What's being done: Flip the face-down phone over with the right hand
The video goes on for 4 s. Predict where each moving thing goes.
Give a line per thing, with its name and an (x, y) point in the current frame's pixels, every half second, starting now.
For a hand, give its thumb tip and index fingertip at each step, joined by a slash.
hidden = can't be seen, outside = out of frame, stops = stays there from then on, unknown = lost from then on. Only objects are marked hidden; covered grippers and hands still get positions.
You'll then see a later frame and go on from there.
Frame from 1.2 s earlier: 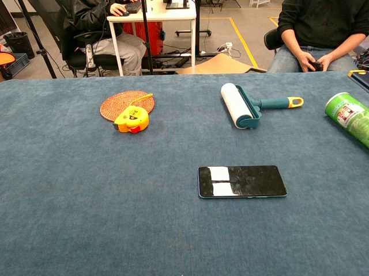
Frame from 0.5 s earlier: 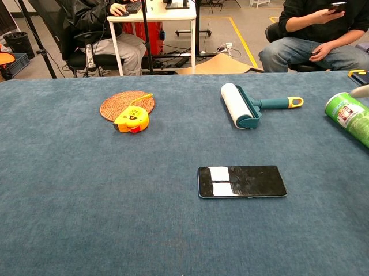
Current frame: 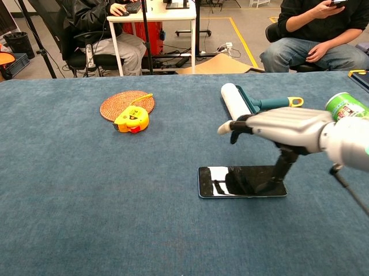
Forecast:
light blue smartphone: (242, 182) (242, 182) (242, 182) (235, 177) (224, 148) (236, 115) (258, 124) (267, 149) (273, 162)
five-fingered robot hand: (258, 190)/(220, 132) (233, 198)/(202, 151) (235, 204)/(206, 162) (223, 195)/(204, 159) (210, 154)/(204, 125) (225, 103)/(231, 92) (257, 100)/(265, 104) (279, 114)/(285, 117) (307, 101)/(310, 81)

